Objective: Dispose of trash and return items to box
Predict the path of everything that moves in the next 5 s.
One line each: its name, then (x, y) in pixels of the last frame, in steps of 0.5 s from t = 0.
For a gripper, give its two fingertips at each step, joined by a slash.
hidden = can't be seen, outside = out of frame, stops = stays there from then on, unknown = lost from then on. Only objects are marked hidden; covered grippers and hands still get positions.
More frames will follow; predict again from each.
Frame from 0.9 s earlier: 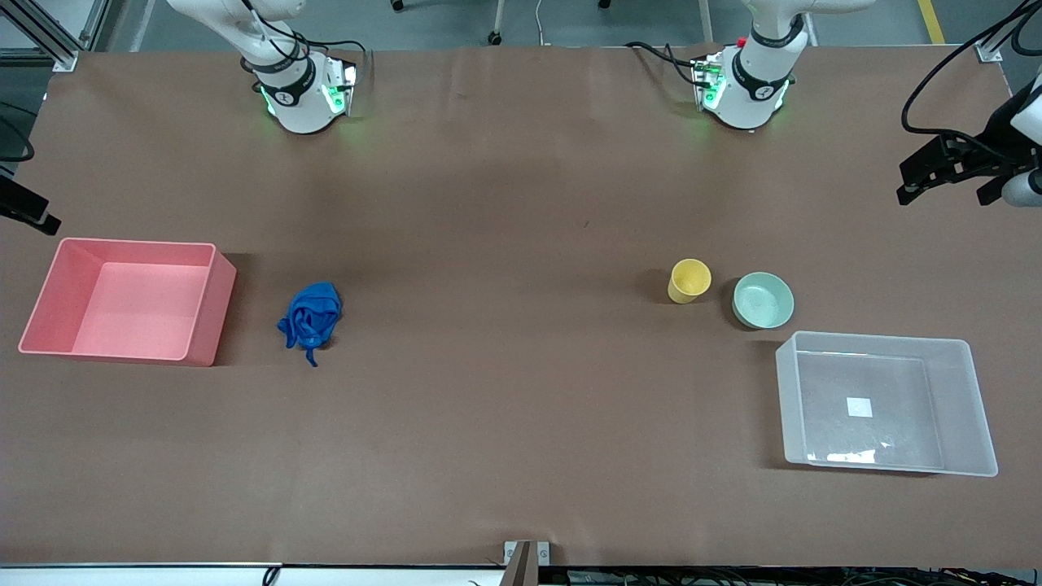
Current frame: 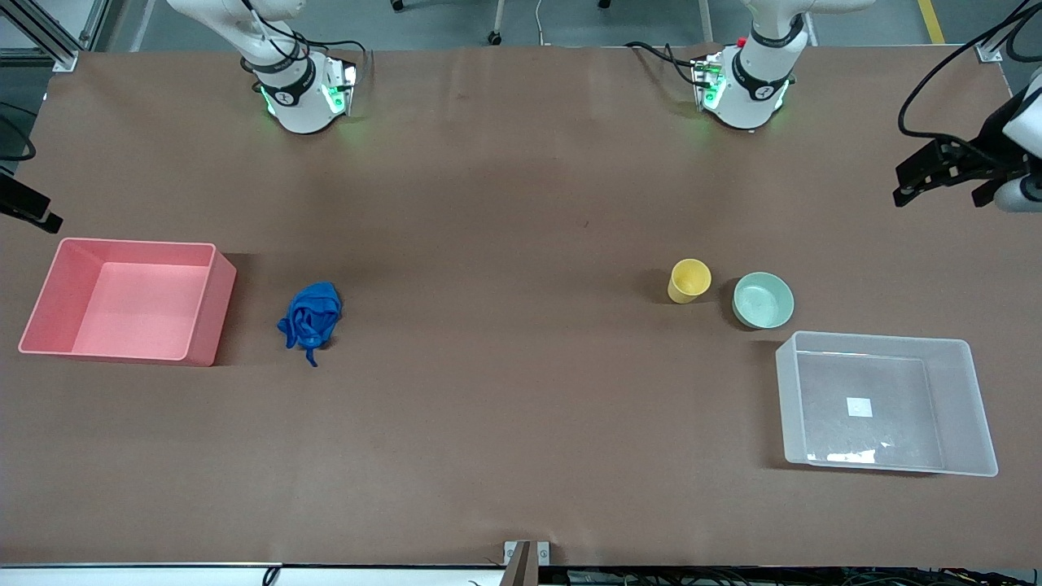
crumpled blue cloth: (311, 317) (311, 317) (311, 317) (311, 317) (311, 317) (311, 317) (297, 311) (190, 278) (115, 276) (155, 295) (173, 305)
green bowl: (762, 301) (762, 301) (762, 301) (762, 301) (762, 301) (765, 307) (798, 320) (869, 363) (862, 396) (856, 408) (854, 412)
robot's left gripper: (899, 201)/(971, 201) (860, 263)/(918, 263) (806, 298)/(853, 299) (783, 315)/(824, 317) (778, 311)/(802, 312) (788, 310)/(790, 310) (824, 320)/(826, 320) (900, 364)/(902, 364) (886, 399)/(888, 399) (879, 412)/(891, 412) (912, 406)/(965, 410)
robot's right gripper: outside/(56, 226) (14, 222)/(80, 229) (187, 288)/(240, 288) (266, 324)/(310, 324) (274, 325)/(315, 325) (291, 326)/(308, 327) (287, 315)/(293, 316) (154, 281)/(161, 282) (90, 283)/(97, 284) (146, 303)/(151, 303) (137, 312)/(167, 311)

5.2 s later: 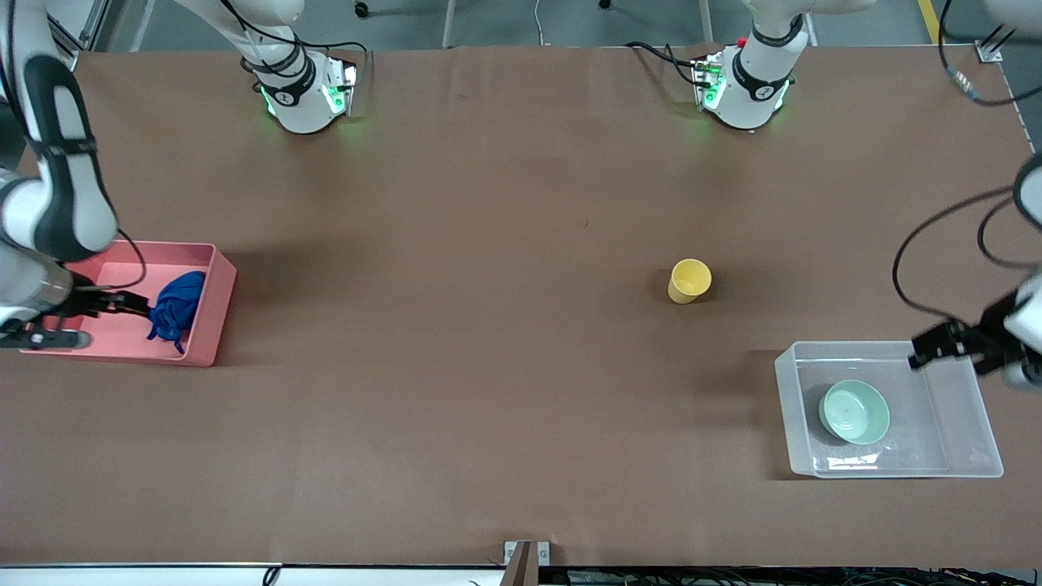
yellow cup: (689, 280) (689, 280) (689, 280) (693, 281) (723, 291) (753, 300) (809, 326) (875, 376) (873, 400) (865, 409) (866, 412)
robot's left gripper: (914, 367)/(973, 372) (814, 263)/(869, 272) (732, 251)/(778, 265) (698, 272)/(735, 284) (699, 279)/(712, 284) (721, 280)/(722, 281) (837, 334)/(839, 335) (904, 383)/(906, 384) (892, 406)/(894, 406) (886, 415)/(907, 418) (945, 379)/(1008, 383)
robot's right gripper: (102, 313)/(146, 312) (71, 269)/(126, 279) outside/(49, 221) outside/(50, 222) outside/(58, 222) outside/(60, 219) stops

